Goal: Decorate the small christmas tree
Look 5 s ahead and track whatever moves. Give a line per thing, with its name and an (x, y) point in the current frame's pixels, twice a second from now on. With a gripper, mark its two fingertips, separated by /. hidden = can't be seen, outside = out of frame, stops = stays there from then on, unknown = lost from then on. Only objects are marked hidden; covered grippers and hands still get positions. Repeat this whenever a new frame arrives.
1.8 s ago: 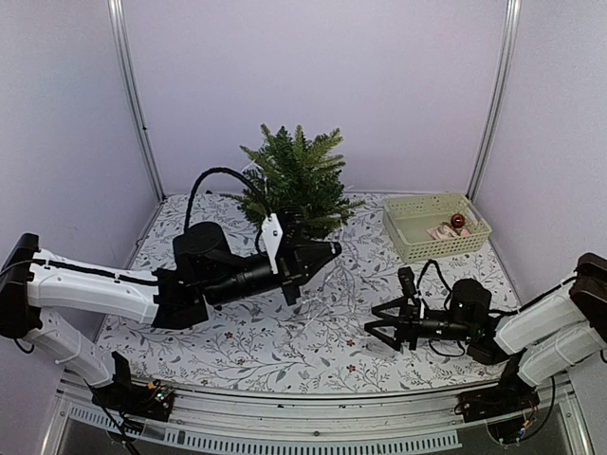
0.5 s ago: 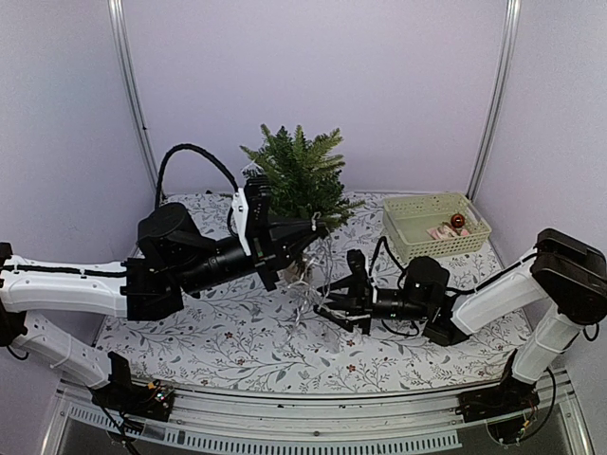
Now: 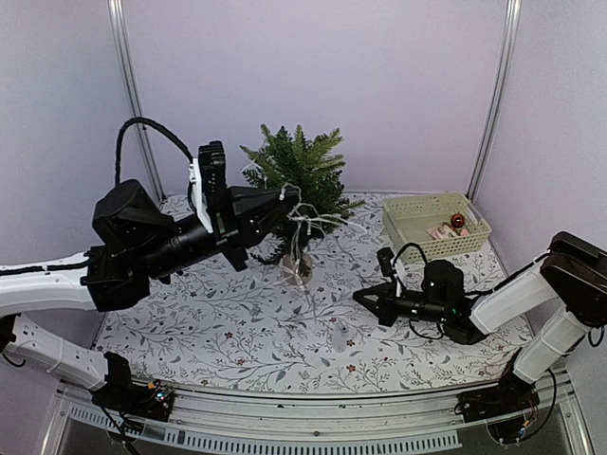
white string lights with clear battery box: (305, 248) (302, 248) (300, 248) (301, 254) (308, 265) (311, 271) (311, 271) (312, 269) (316, 266) (310, 249) (289, 228)
robot's left gripper: (296, 194)/(296, 194) (271, 184)/(271, 184) (273, 182)/(273, 182) (290, 207)/(290, 207) (317, 244)/(317, 244) (317, 244)/(317, 244) (318, 243)/(318, 243) (319, 244)/(319, 244) (329, 248)/(329, 248) (305, 229)/(305, 229) (232, 180)/(232, 180)
robot's right gripper: (355, 295)/(355, 295) (397, 293)/(399, 293) (378, 299)/(396, 290) (371, 253)/(383, 246) (347, 249)/(352, 244) (330, 242)/(334, 234) (327, 241)/(329, 238) (342, 241)/(343, 241) (369, 219)/(369, 219) (373, 192)/(374, 192) (349, 200)/(349, 200)

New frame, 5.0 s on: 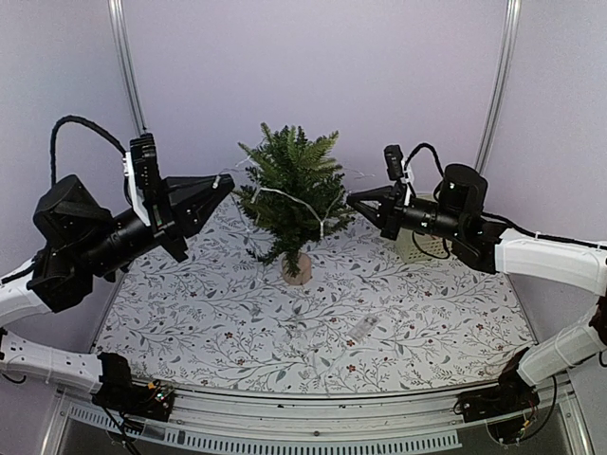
white string lights with clear battery box: (288, 227) (273, 230) (267, 231) (267, 231) (267, 231) (267, 231) (265, 231) (264, 230) (296, 203) (316, 177) (319, 171)
robot's left gripper: (232, 180)/(232, 180) (184, 161)/(184, 161) (183, 162)/(183, 162) (182, 157)/(182, 157) (181, 157)/(181, 157) (181, 156)/(181, 156) (181, 157)/(181, 157) (166, 160)/(166, 160) (171, 160)/(171, 160) (173, 150)/(173, 150) (172, 135)/(172, 135)
robot's right gripper: (349, 200)/(349, 200) (309, 213)/(310, 212) (319, 249)/(332, 229) (309, 314)/(318, 292) (276, 325)/(283, 303) (279, 334)/(286, 318) (290, 330)/(291, 330) (310, 285)/(310, 284) (387, 170)/(387, 170) (456, 69)/(456, 69) (437, 42)/(437, 42)

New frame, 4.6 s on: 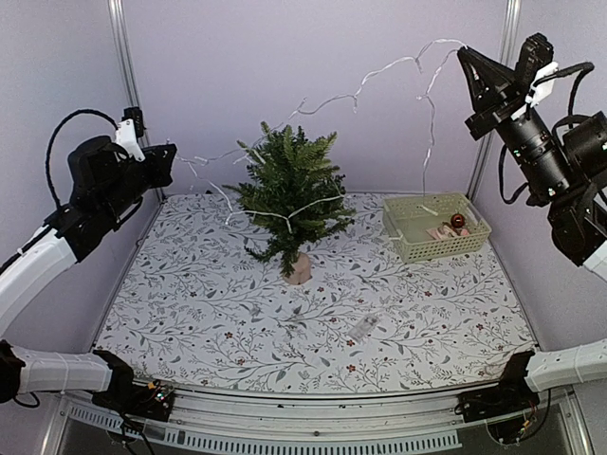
white string lights with clear battery box: (321, 171) (318, 171) (316, 172) (313, 173) (319, 174) (321, 174) (323, 178) (332, 181) (342, 183) (348, 185) (348, 185)
robot's left gripper: (174, 148)/(174, 148) (172, 133)/(172, 133) (166, 120)/(166, 120) (182, 121)/(182, 121) (209, 128)/(209, 128) (215, 124)/(215, 124) (217, 120)/(217, 120) (245, 137)/(245, 137) (251, 140)/(256, 140) (230, 133)/(248, 130) (218, 130)/(237, 126)
robot's right gripper: (460, 51)/(460, 51) (430, 44)/(430, 43) (434, 36)/(434, 36) (406, 70)/(406, 70) (421, 87)/(421, 87) (422, 94)/(422, 94) (422, 96)/(422, 96) (443, 113)/(443, 113) (479, 115)/(479, 115) (490, 126)/(491, 126) (493, 125)/(493, 125)

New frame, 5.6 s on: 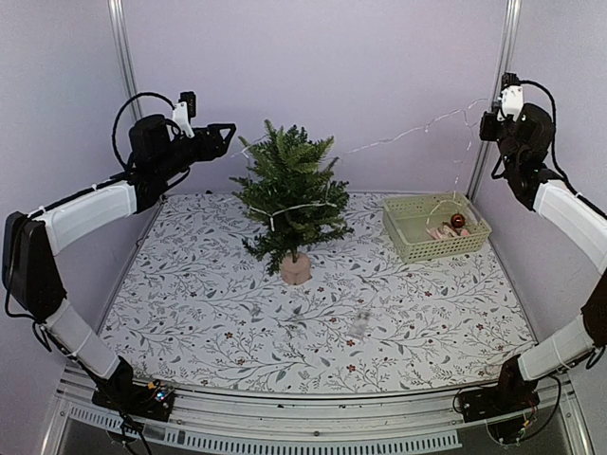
white string lights with clear battery box: (346, 182) (349, 192) (357, 185) (358, 187) (356, 187) (354, 184) (352, 184) (350, 186) stops
robot's left gripper: (214, 131)/(234, 128) (214, 131)/(234, 128) (213, 127)/(233, 126) (216, 127)/(240, 131) (238, 152)/(264, 170) (252, 173)/(276, 198) (261, 179)/(285, 206) (351, 285)/(358, 311) (384, 264)/(399, 285) (402, 221)/(422, 243) (423, 189)/(443, 209)
robot's right gripper: (495, 105)/(495, 105) (480, 110)/(480, 110) (516, 77)/(516, 77) (487, 101)/(487, 101) (503, 68)/(503, 68) (490, 53)/(490, 53) (486, 46)/(486, 46) (477, 51)/(477, 51) (474, 54)/(474, 53) (474, 59)/(474, 58) (473, 59)/(473, 59)

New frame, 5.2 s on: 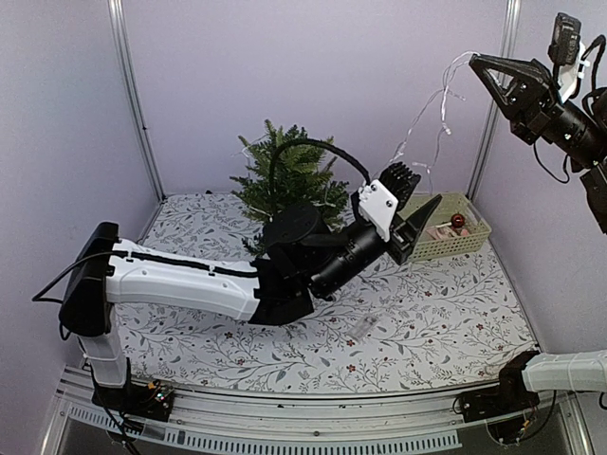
white string lights with clear battery box: (348, 189) (348, 189) (348, 190) (348, 190) (349, 190) (336, 188) (305, 194) (283, 196) (281, 196) (280, 198) (263, 211)
robot's left gripper: (420, 179)/(440, 198) (424, 145)/(443, 161) (430, 117)/(445, 129) (442, 125)/(450, 132) (449, 119)/(449, 119) (415, 71)/(415, 71) (300, 59)/(300, 59) (248, 59)/(248, 59) (244, 59)/(244, 59) (236, 61)/(236, 61) (198, 106)/(198, 106)
robot's right gripper: (472, 60)/(472, 59) (469, 63)/(469, 63) (467, 65)/(467, 65) (466, 66)/(466, 66) (459, 78)/(459, 77) (451, 100)/(449, 80) (428, 161)/(435, 133) (359, 284)/(363, 253) (313, 352)/(314, 320) (289, 361)/(288, 334) (296, 355)/(296, 355)

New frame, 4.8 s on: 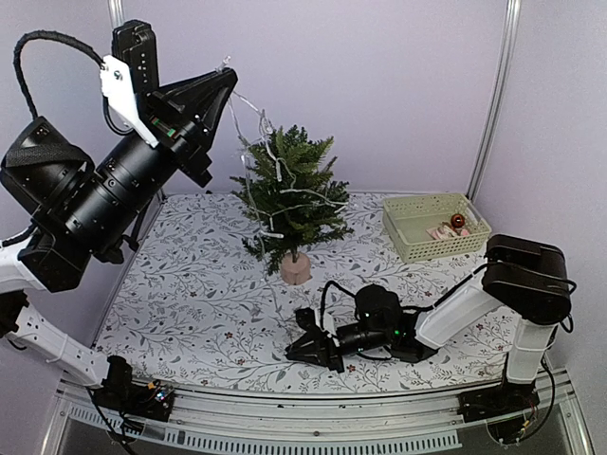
white string lights with clear battery box: (280, 201) (243, 223) (252, 231) (266, 227) (289, 237) (302, 243) (293, 235) (291, 204) (284, 186) (274, 174) (273, 172)
robot's left gripper: (234, 73)/(234, 73) (154, 134)/(154, 134) (182, 187)/(182, 187) (145, 176)/(145, 176) (215, 187)/(215, 187) (243, 190)/(243, 190) (204, 186)/(204, 186) (181, 177)/(181, 177) (169, 158)/(169, 158) (175, 152)/(175, 152) (177, 144)/(177, 144)
robot's right gripper: (287, 357)/(287, 352) (309, 338)/(309, 338) (337, 299)/(337, 299) (378, 235)/(378, 235) (398, 217)/(398, 217) (413, 208)/(413, 208) (412, 210)/(412, 209) (426, 165)/(426, 164) (398, 61)/(398, 61) (365, 48)/(365, 48) (357, 49)/(357, 49)

